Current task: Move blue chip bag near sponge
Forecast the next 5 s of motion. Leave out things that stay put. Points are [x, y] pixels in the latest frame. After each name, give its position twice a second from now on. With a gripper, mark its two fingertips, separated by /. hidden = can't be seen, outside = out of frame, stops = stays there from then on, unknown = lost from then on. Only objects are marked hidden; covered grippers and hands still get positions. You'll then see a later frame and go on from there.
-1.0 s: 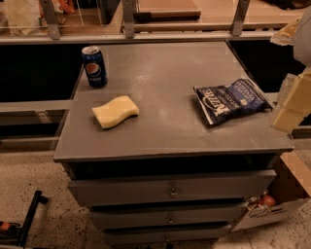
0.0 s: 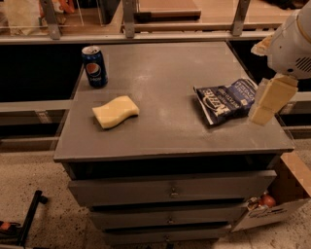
blue chip bag: [231, 101] [231, 101] [231, 101] [231, 101] [228, 103] [230, 92] [228, 77] [214, 68] [190, 63] [175, 62] [169, 61]
robot gripper: [254, 125]/[252, 51] [239, 125]/[242, 61] [230, 127]/[237, 72] [226, 126]/[231, 83] [225, 122]/[226, 91] [226, 107]/[227, 87] [224, 93]/[226, 71] [213, 86]/[213, 60] [192, 81]/[190, 54] [179, 80]/[177, 52] [174, 80]/[171, 52]

